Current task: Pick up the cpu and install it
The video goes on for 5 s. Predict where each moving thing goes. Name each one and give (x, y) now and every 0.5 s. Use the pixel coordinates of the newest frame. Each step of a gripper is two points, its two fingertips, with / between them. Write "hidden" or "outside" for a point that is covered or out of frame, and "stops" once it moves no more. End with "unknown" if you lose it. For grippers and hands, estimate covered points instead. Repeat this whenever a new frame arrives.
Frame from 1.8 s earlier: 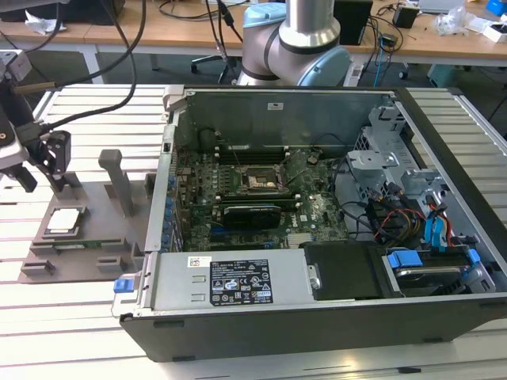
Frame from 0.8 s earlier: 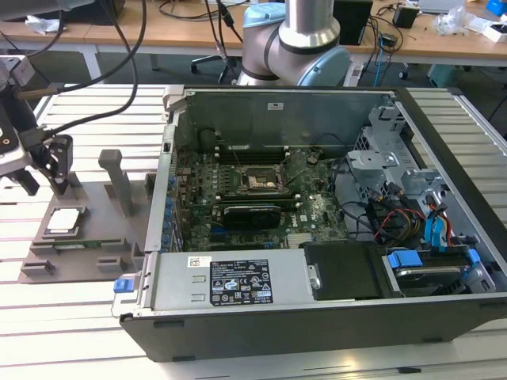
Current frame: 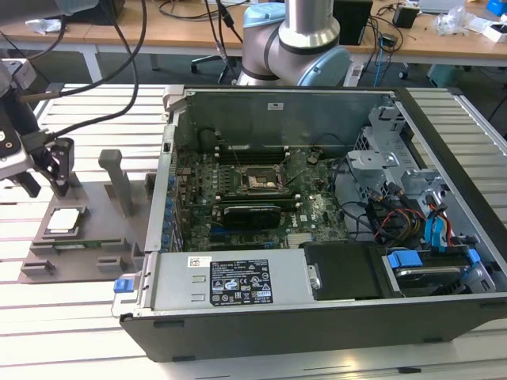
gripper: (64, 194)/(39, 195) (67, 198)/(42, 199) (69, 202)/(44, 202) (70, 202)/(45, 203) (70, 203)/(45, 203) (70, 203)/(46, 204) (71, 204)/(46, 205) stops

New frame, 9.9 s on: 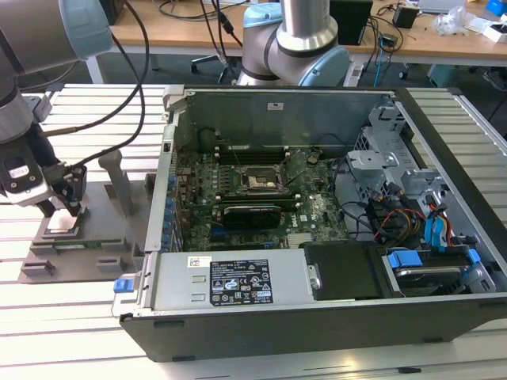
gripper: (77, 213)/(53, 214) (77, 214)/(54, 215) (78, 215)/(55, 216) (79, 217)/(55, 217) (76, 217)/(53, 218) (77, 216)/(51, 217) (81, 216)/(46, 217) (82, 218)/(47, 221) stops

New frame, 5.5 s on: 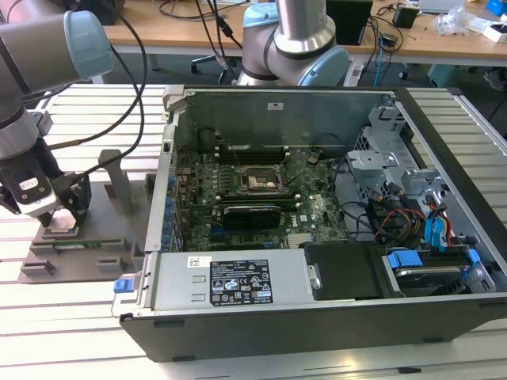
silver square CPU: (63, 220) (63, 220) (63, 220) (63, 220) (62, 219) (61, 217) (59, 215) (58, 213) (57, 211) (55, 209) (53, 207)
gripper: (82, 221)/(51, 224) (80, 222)/(54, 224) (80, 222)/(53, 224) (80, 222)/(53, 224) (80, 221)/(53, 224) (79, 220)/(52, 222) (78, 218)/(50, 220) (76, 216)/(49, 218) (75, 214)/(47, 216) stops

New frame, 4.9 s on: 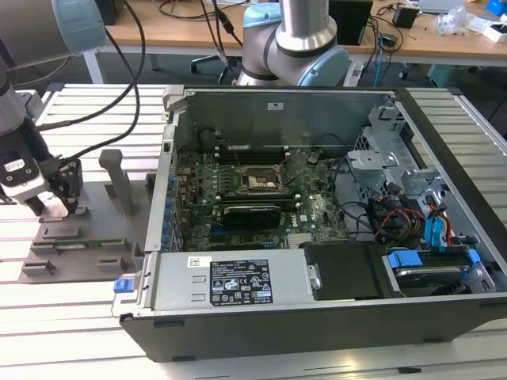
silver square CPU: (54, 207) (52, 204) (50, 202) (48, 199) (45, 197) (43, 194) (41, 191) (39, 188) (37, 184) (34, 181) (32, 178)
gripper: (73, 211)/(45, 213) (71, 208)/(43, 211) (69, 205)/(41, 207) (68, 202)/(39, 205) (66, 199)/(36, 201) (64, 196)/(34, 198) (62, 193)/(32, 196) (60, 190)/(29, 192) (58, 187)/(27, 189) (56, 184)/(25, 186) (54, 181)/(22, 183)

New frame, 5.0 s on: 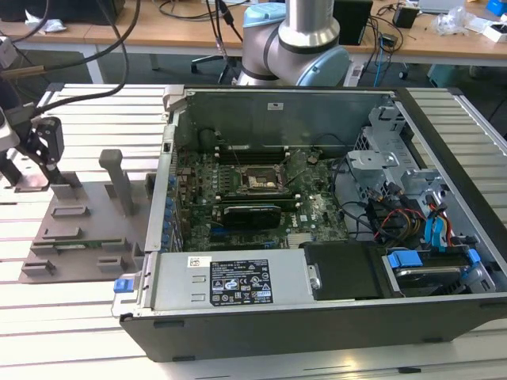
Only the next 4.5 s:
silver square CPU: (32, 178) (30, 175) (28, 172) (26, 169) (24, 166) (22, 163) (20, 160) (19, 157) (17, 154) (15, 151)
gripper: (54, 181)/(22, 183) (52, 178)/(20, 180) (50, 175)/(18, 177) (49, 172)/(16, 174) (46, 169)/(13, 171) (45, 166)/(11, 168) (43, 163)/(9, 165) (41, 160)/(7, 163) (39, 157)/(4, 159) (37, 155)/(2, 157)

